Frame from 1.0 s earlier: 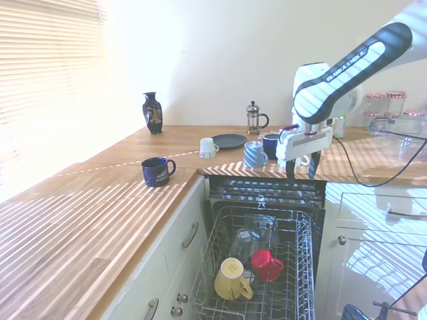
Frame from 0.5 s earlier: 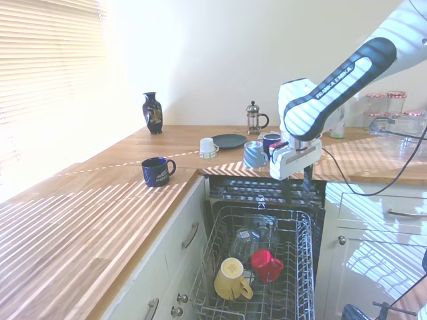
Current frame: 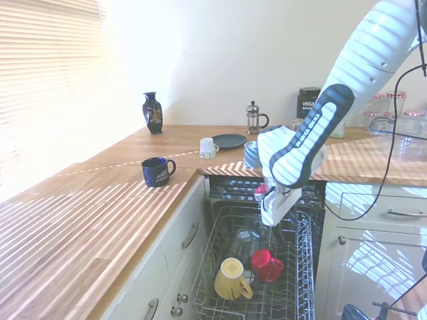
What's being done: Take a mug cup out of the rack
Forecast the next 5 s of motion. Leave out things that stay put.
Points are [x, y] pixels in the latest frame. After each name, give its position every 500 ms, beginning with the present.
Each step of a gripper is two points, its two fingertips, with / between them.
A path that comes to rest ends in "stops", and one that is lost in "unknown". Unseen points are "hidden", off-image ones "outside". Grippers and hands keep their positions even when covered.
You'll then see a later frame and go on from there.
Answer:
red mug: [267, 265] [267, 265] [267, 266] [266, 266] [264, 264] [265, 265] [265, 266] [265, 265] [260, 242] [264, 197] [283, 159]
gripper: [293, 231]/[282, 245] [282, 244]/[275, 261] [282, 255]/[276, 273] [280, 257]/[275, 275] [275, 255]/[270, 274] [276, 257]/[272, 270] [277, 260]/[275, 266] [274, 264]/[274, 265] [268, 239]/[268, 239] [274, 194]/[274, 194] [293, 158]/[292, 158]

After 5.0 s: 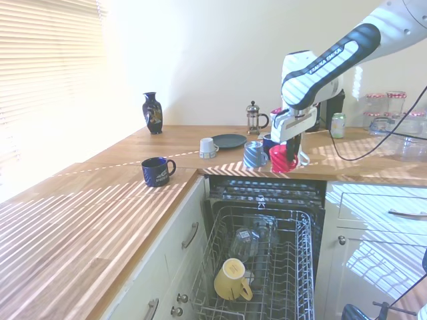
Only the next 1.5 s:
red mug: [283, 159] [275, 153] stops
gripper: [293, 158]/[292, 158] [283, 152]/[283, 152] [283, 158]/[282, 158] [284, 157]/[284, 157]

